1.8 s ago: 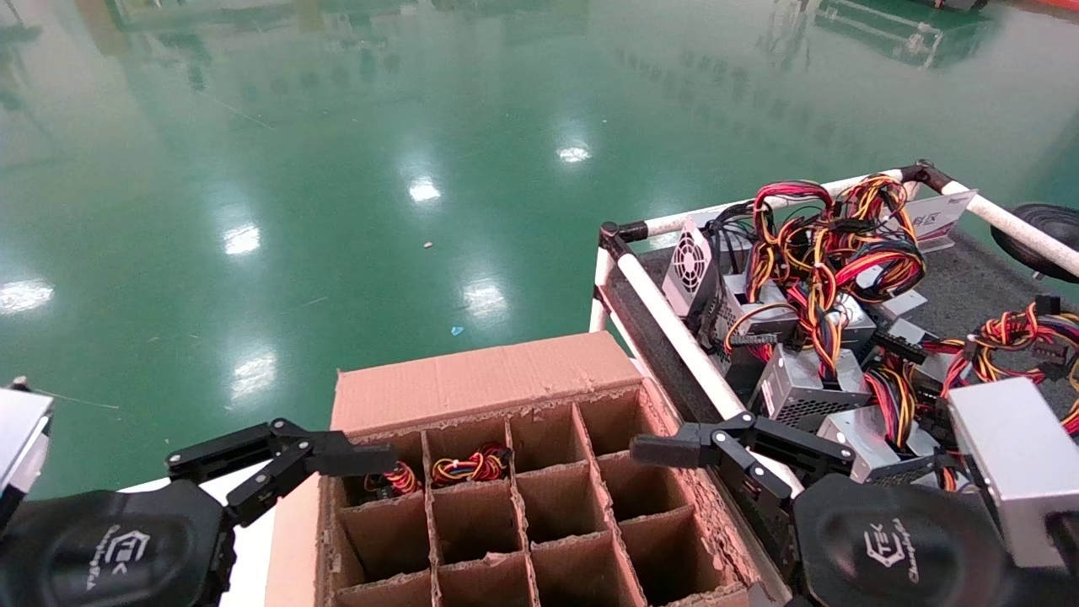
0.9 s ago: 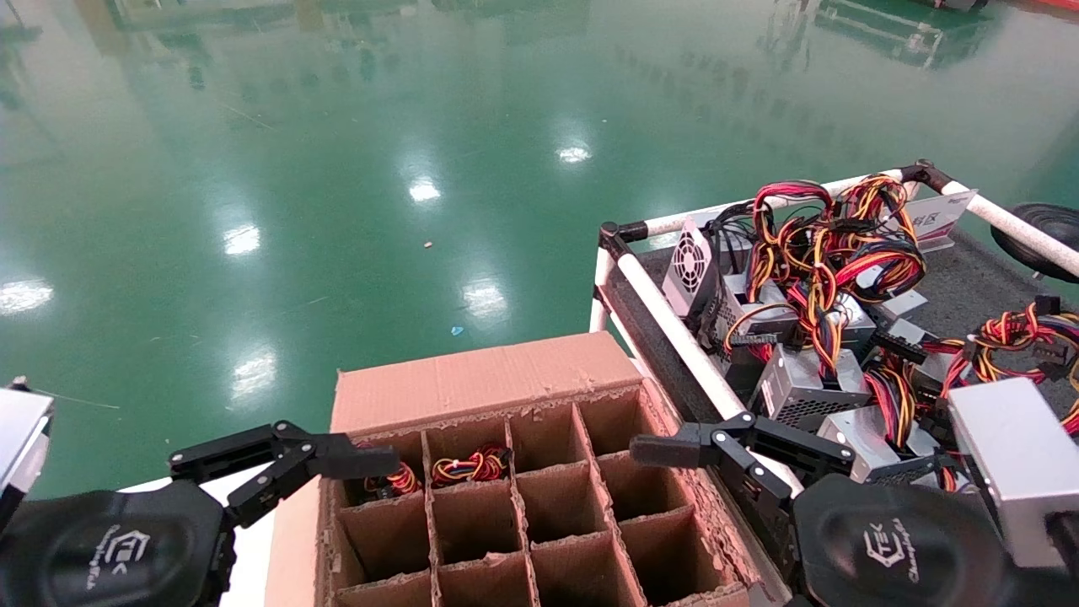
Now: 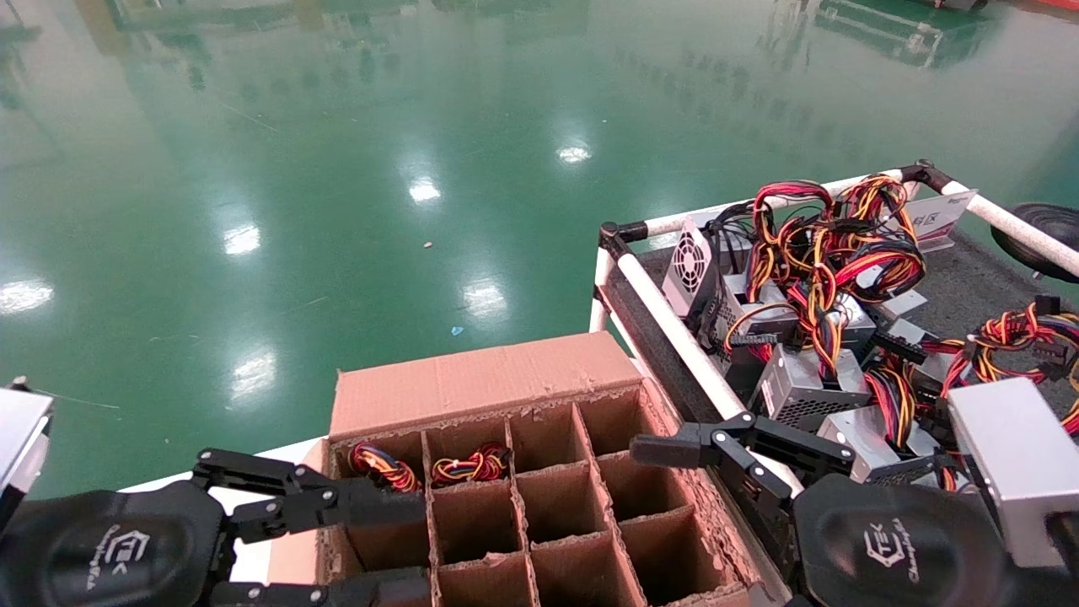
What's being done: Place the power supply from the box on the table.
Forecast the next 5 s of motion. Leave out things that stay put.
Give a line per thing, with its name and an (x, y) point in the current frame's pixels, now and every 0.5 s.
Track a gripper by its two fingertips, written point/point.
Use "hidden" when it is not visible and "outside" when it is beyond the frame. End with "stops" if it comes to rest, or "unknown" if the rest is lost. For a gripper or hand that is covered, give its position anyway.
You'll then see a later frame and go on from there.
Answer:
left gripper: (423, 506)/(427, 583) (424, 531)/(425, 559) (425, 536)/(426, 554) (421, 509)/(423, 582) (409, 480)/(413, 602) (394, 459)/(398, 605) stops
right gripper: (634, 449)/(637, 605) (634, 449)/(637, 605) (634, 449)/(637, 605) (625, 468)/(621, 605) (579, 473)/(557, 593) (513, 460)/(469, 570) (497, 438)/(449, 521) (481, 433)/(434, 498) (466, 438)/(433, 476) (464, 448)/(448, 464) (463, 420)/(455, 429)

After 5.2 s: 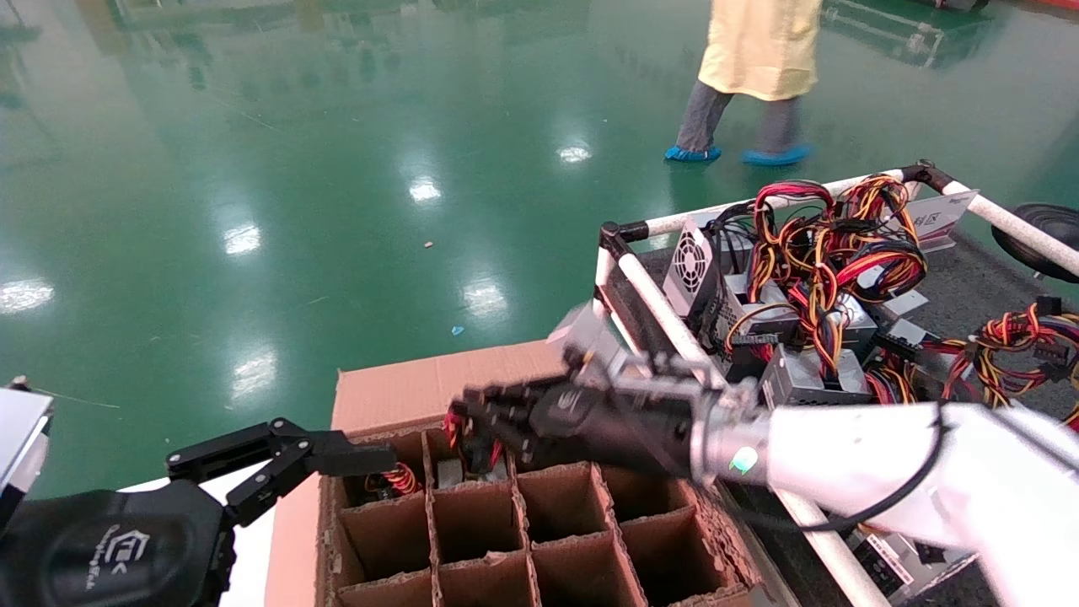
grey power supply with coloured cables: (474, 475) (502, 388) (651, 211) (758, 139) (869, 117) (882, 162) (888, 184) (875, 203) (855, 221) (838, 228) (838, 232)
right gripper: (460, 398)/(452, 406) (536, 201)/(528, 210) (683, 0)/(673, 0) (827, 0)/(817, 0) (947, 0)/(937, 0) (1011, 0)/(1001, 3) (1018, 9)/(1008, 16) (963, 66)/(953, 72) (903, 118)/(893, 123) (884, 114)/(874, 119) (902, 138)/(892, 143)

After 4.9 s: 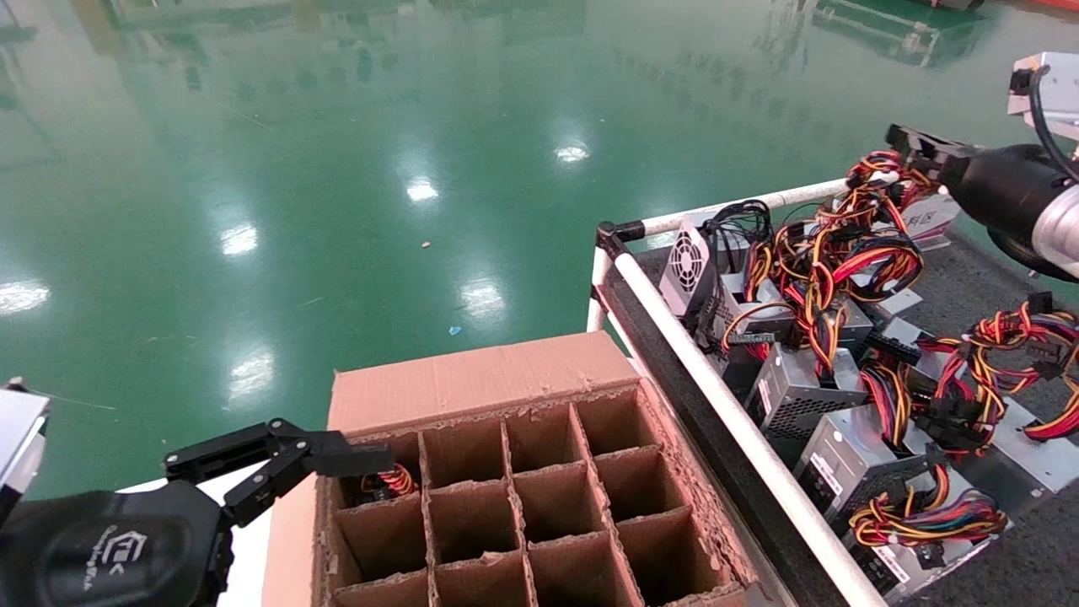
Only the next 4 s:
right gripper: (900, 132)/(890, 137) (910, 162)/(900, 167) (912, 170)/(900, 174) (932, 150)/(892, 153) (956, 103)/(877, 108) (910, 89)/(826, 98) (826, 123)/(754, 151) (726, 227)/(669, 309) (635, 458)/(629, 555)

